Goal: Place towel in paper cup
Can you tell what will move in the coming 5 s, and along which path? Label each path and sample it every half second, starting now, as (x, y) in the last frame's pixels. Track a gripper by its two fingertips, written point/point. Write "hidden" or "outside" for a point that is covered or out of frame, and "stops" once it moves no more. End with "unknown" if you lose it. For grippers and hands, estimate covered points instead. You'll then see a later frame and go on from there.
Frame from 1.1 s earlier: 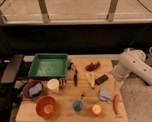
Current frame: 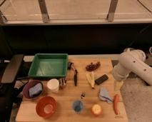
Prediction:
light blue towel: (105, 95) (105, 95) (105, 95) (105, 95) (105, 95) (105, 95) (105, 95) (104, 88) (99, 79) (93, 77) (91, 76)
robot's right gripper: (114, 90)/(107, 75) (114, 90)/(107, 75) (114, 90)/(107, 75) (110, 93)/(100, 79) (107, 96)/(98, 83) (106, 98)/(99, 85) (105, 96)/(102, 91) (105, 88)/(104, 87) (99, 76)/(99, 75) (92, 75)/(92, 74) (92, 74)/(92, 74)

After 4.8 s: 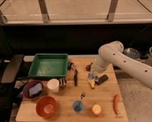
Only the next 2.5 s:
light blue towel: (93, 77) (89, 74) (72, 74) (63, 75) (59, 78) (55, 80)
robot's right gripper: (92, 75)/(92, 74) (88, 73)/(87, 72) (72, 71)/(71, 70) (53, 75)/(52, 74) (47, 83)/(42, 81) (57, 83)/(43, 76)

